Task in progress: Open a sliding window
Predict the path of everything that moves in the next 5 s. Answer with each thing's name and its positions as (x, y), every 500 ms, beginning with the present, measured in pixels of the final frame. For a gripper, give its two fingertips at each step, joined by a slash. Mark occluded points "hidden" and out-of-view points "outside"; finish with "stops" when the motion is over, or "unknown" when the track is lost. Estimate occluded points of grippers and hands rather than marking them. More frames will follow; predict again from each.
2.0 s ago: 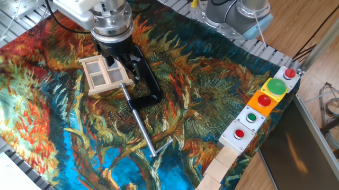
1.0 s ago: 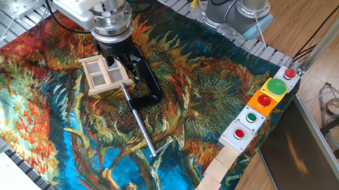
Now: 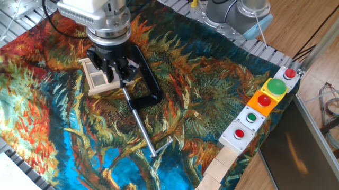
gripper: (123, 85)/(112, 81) (116, 84)/(115, 84) (116, 81)/(116, 81) (113, 77)/(113, 77) (111, 74)/(111, 74) (104, 61)/(103, 61) (108, 60)/(108, 60) (109, 65)/(108, 65) (111, 71)/(110, 71) (109, 75)/(109, 75) (112, 71)/(111, 71)

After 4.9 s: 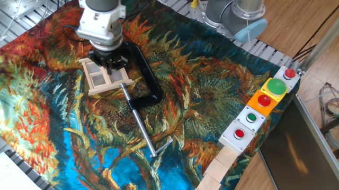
gripper: (111, 73)/(111, 73) (112, 66)/(112, 66) (111, 63)/(111, 63) (111, 64)/(111, 64) (112, 67)/(112, 67) (112, 66)/(112, 66) (113, 65)/(113, 65) stops

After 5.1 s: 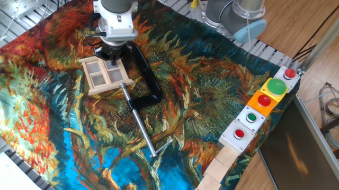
small wooden sliding window sash: (111, 63) (111, 63) (111, 63) (112, 64) (113, 67) (113, 69) (114, 71) stops
gripper: (115, 64)/(114, 64) (113, 65)/(112, 65) (112, 66)/(112, 66) (113, 67)/(112, 67) (114, 69)/(113, 69) (116, 72)/(116, 72) (118, 77)/(118, 77) (119, 76)/(118, 76) (118, 72)/(118, 72) (121, 75)/(121, 75) (132, 86)/(131, 86)

